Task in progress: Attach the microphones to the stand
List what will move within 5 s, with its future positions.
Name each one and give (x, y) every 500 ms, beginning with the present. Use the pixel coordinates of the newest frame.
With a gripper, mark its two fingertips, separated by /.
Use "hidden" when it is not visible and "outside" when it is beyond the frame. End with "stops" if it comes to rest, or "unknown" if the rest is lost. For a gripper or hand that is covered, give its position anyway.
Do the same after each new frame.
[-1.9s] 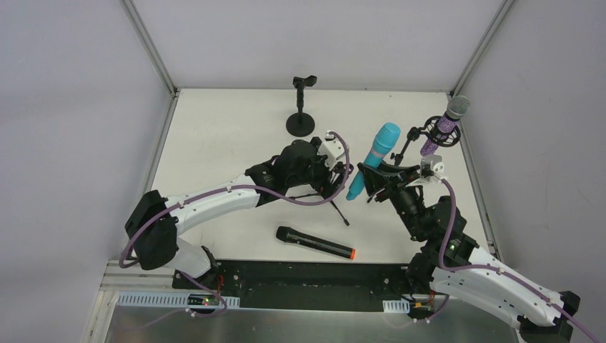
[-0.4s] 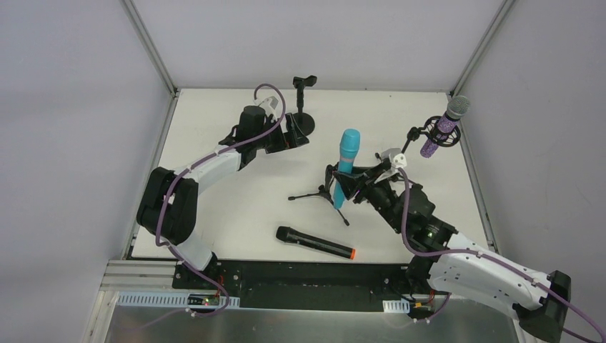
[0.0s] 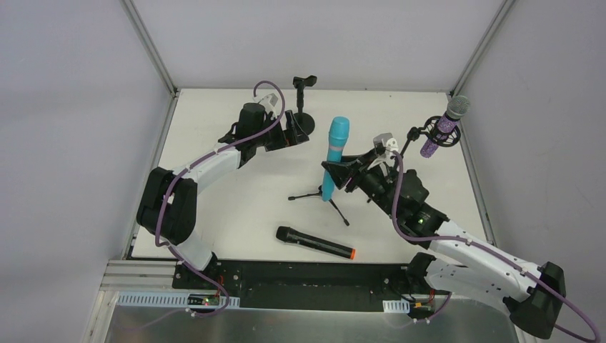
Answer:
blue microphone: (334, 157) (349, 135) (370, 128) (371, 131) (370, 135) (366, 137) (365, 140) stops
robot's right gripper: (324, 161)/(331, 157) (338, 136)/(346, 133) (357, 129)/(367, 127) (360, 131)/(369, 129) (358, 135)/(367, 134) (354, 139)/(363, 137) (353, 142)/(361, 139) (352, 143)/(360, 140) stops

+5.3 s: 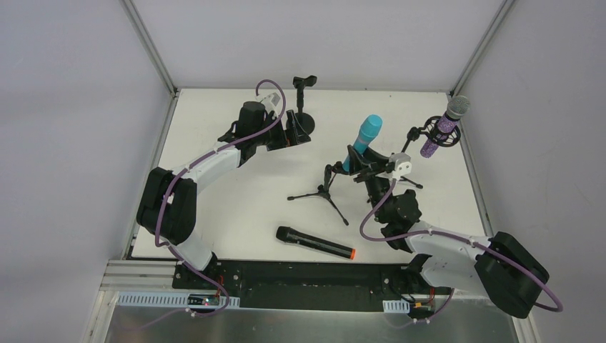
robot's left gripper: (291, 142)/(310, 138) (291, 142)/(310, 137) (293, 141)/(312, 137) (309, 140)/(326, 149) (327, 154)/(333, 179) (330, 158)/(333, 184) (331, 160)/(333, 186) (334, 163)/(336, 183) (336, 163)/(338, 178) (339, 167)/(340, 175) (337, 163)/(339, 171)
robot's right gripper: (349, 146)/(358, 144) (336, 168)/(363, 160) (343, 172)/(369, 165) (344, 181)/(368, 174) (343, 183)/(369, 178) (346, 174)/(373, 171) (351, 178)/(376, 177) (349, 187)/(373, 185) (346, 190)/(370, 188) (341, 195)/(365, 191) (329, 194)/(352, 186)

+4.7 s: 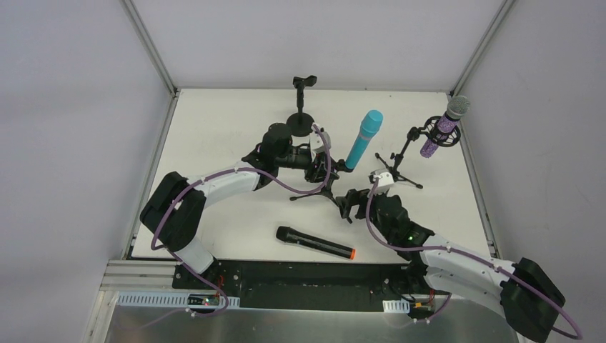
blue microphone: (365, 138) (361, 133) (359, 129) (358, 127) (357, 125) (355, 123) (347, 116) (336, 109) (324, 99) (317, 94) (286, 76)
black tripod stand with clip: (327, 189) (324, 183) (323, 182) (323, 180) (321, 179) (318, 178) (311, 176) (304, 174) (297, 171) (289, 165) (271, 156)
robot's left gripper: (338, 166)/(340, 174) (337, 161)/(339, 169) (336, 160)/(338, 168) (336, 160)/(339, 168) (336, 159)/(339, 167) (332, 156)/(335, 164) (325, 150)/(328, 159) (313, 144)/(316, 153) (305, 140)/(309, 149) (297, 133)/(302, 141) (273, 118)/(280, 125)
robot's right gripper: (337, 197)/(361, 191) (323, 191)/(345, 182) (311, 180)/(333, 171) (320, 169)/(331, 167) (322, 168)/(327, 167) (317, 171)/(321, 170) (309, 174)/(313, 173) (300, 177)/(305, 175) (294, 180)/(300, 177) (287, 186)/(309, 173) (297, 196)/(320, 184)

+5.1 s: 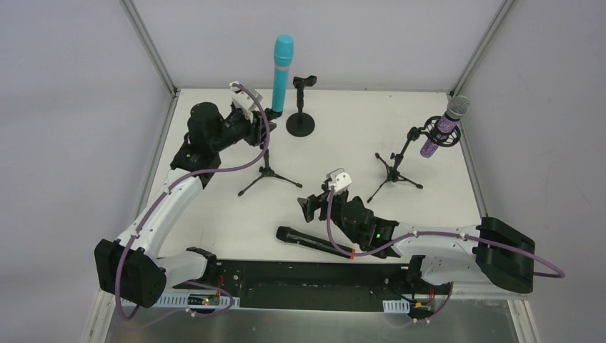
blue microphone: (281, 73) (229, 58) (206, 55) (203, 65) (204, 76) (205, 88) (205, 92) stops
black tripod stand with clip: (268, 154) (235, 150) (227, 148) (226, 150) (226, 152) (225, 154) stops
robot's left gripper: (267, 115)/(275, 122) (226, 104)/(236, 107) (210, 104)/(221, 105) (203, 102)/(220, 104) (190, 97)/(219, 99) (197, 96)/(229, 101) (259, 109)/(284, 129) (271, 126)/(292, 145) stops
robot's right gripper: (299, 198)/(321, 186) (306, 198)/(329, 189) (309, 196)/(331, 189) (309, 196)/(332, 189) (310, 196)/(332, 189) (309, 196)/(331, 188) (309, 196)/(332, 189) (313, 194)/(336, 189) (308, 148)/(330, 151) (299, 104)/(317, 116) (291, 87)/(302, 104)

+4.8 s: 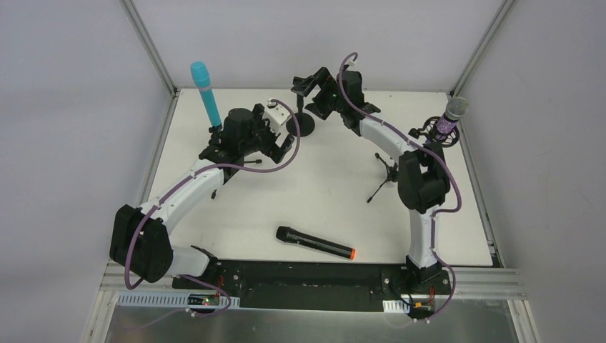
black round-base stand: (301, 108) (301, 108) (301, 108) (301, 108) (301, 108) (299, 114) (295, 130) (299, 147) (308, 160) (313, 172) (316, 174)
robot's left gripper: (272, 125)/(292, 145) (272, 124)/(292, 145) (273, 125)/(293, 146) (274, 125)/(293, 146) (274, 125)/(293, 146) (273, 125)/(293, 146) (261, 114)/(284, 134) (247, 107)/(274, 124) (254, 109)/(280, 128) stops
robot's right gripper: (293, 90)/(306, 106) (296, 84)/(304, 102) (303, 82)/(312, 101) (305, 72)/(312, 91) (305, 75)/(306, 83) (305, 78)/(307, 86) (291, 99)/(293, 106) (295, 116)/(298, 122) (309, 128)/(312, 134) (318, 141)/(320, 148) (321, 140)/(324, 150)

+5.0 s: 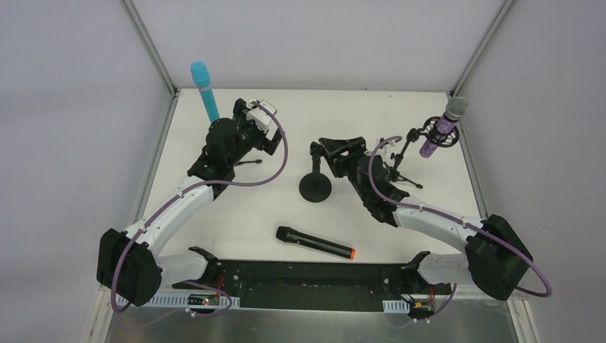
black microphone with orange end: (315, 243) (315, 243) (315, 243) (315, 243) (315, 243) (315, 243) (315, 243) (316, 241) (316, 238) (316, 229) (316, 219)
robot's right gripper: (321, 139)/(324, 151) (322, 136)/(327, 154) (330, 157)/(341, 174) (328, 196)/(349, 200) (318, 224)/(339, 213) (306, 251)/(316, 227) (305, 257)/(312, 230) (309, 252)/(316, 229) (311, 244)/(314, 235) (311, 243)/(314, 233) (301, 229)/(306, 219)

